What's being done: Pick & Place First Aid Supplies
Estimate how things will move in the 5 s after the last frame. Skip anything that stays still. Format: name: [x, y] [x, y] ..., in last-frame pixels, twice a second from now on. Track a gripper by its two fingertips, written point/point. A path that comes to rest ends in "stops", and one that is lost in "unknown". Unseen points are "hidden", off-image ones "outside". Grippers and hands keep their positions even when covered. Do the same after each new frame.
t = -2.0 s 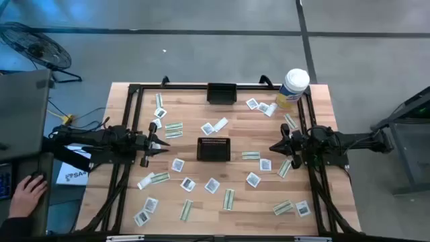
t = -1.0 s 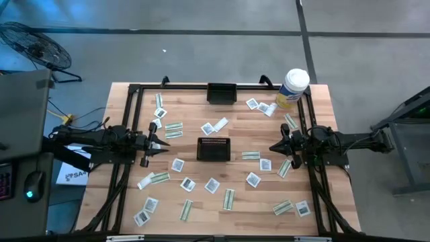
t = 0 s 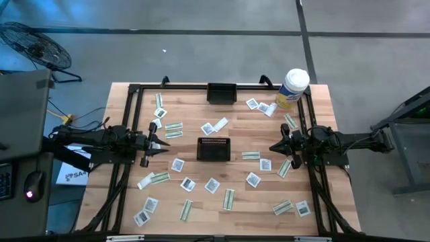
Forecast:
green-striped wrapped bandage: [251, 155] [251, 155] [251, 155] [251, 155] [251, 155] [251, 155] [250, 155] [250, 153] [248, 148] [231, 148] [217, 151]
robot's right gripper: [269, 149]/[269, 149] [268, 143]/[268, 143] [272, 129]/[272, 129] [258, 151]/[258, 150] [247, 160]/[246, 154] [243, 155]/[242, 150] [242, 155]/[242, 151] [242, 153]/[242, 152] [242, 147]/[242, 146] [226, 143]/[226, 143] [210, 148]/[210, 148]

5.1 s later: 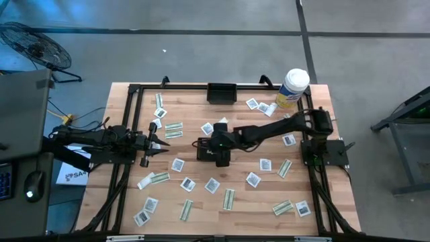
robot's right gripper: [210, 148]/[210, 148] [209, 148]/[209, 144] [233, 172]/[231, 167] [248, 191]/[247, 186] [249, 193]/[250, 188] [252, 187]/[254, 183] [247, 180]/[250, 177] [246, 181]/[249, 178] [247, 182]/[247, 181] [251, 181]/[251, 181] [250, 154]/[250, 154]

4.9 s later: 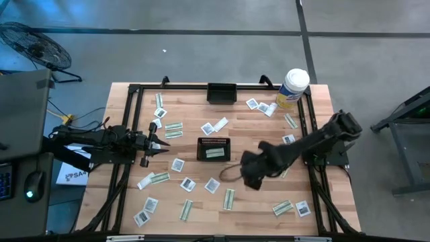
square white wipe packet: hidden [246, 118] hidden hidden hidden [226, 97] stops
robot's right gripper: [252, 163]/[252, 163] [227, 115]/[227, 115] [217, 95]/[217, 95] [223, 98]/[223, 97] [217, 111]/[218, 106] [213, 163]/[214, 160] [222, 177]/[222, 177] [218, 167]/[218, 167] [224, 178]/[224, 178] [257, 175]/[257, 175] [257, 165]/[260, 161]

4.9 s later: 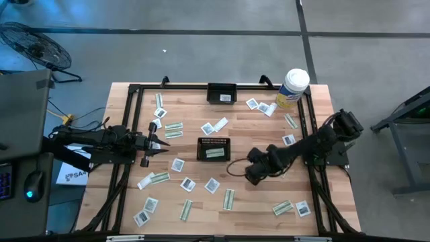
green-striped wrapped bandage: [228, 200] [228, 200] [228, 200] [228, 199] [224, 189] [217, 165] [213, 147] [215, 151] stops
robot's right gripper: [256, 165]/[259, 162] [236, 190]/[237, 186] [227, 192]/[228, 188] [227, 191]/[227, 189] [225, 191]/[225, 191] [208, 155]/[208, 155] [219, 142]/[219, 142] [220, 148]/[222, 146] [245, 170]/[247, 168] [258, 176]/[260, 172] [265, 170]/[266, 167]

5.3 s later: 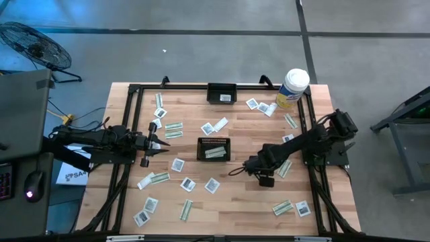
square white wipe packet: hidden hidden hidden [252, 176] [250, 177] [247, 179] [244, 180] [244, 180] [244, 180] [244, 181] [242, 167]
robot's right gripper: [266, 171]/[266, 168] [244, 185]/[244, 182] [251, 171]/[251, 167] [251, 173]/[251, 169] [253, 170]/[253, 170] [249, 173]/[249, 173] [253, 188]/[254, 183] [254, 194]/[254, 189] [244, 189]/[245, 184] [247, 186]/[247, 184] [247, 184]/[247, 183]

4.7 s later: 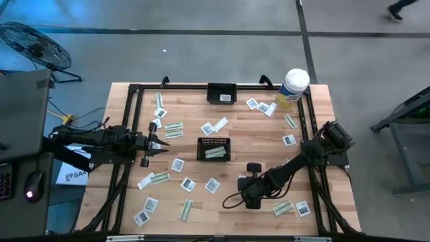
square white wipe packet: [244, 182] [240, 157] [229, 111] [225, 97] stops
robot's right gripper: [247, 185]/[247, 185] [244, 172]/[244, 172] [226, 111]/[226, 111] [223, 96]/[223, 96] [226, 96]/[227, 93] [249, 110]/[251, 105] [275, 166]/[278, 162] [280, 178]/[283, 174] [281, 176]/[283, 174] [282, 174]/[282, 174] [272, 173]/[272, 173]

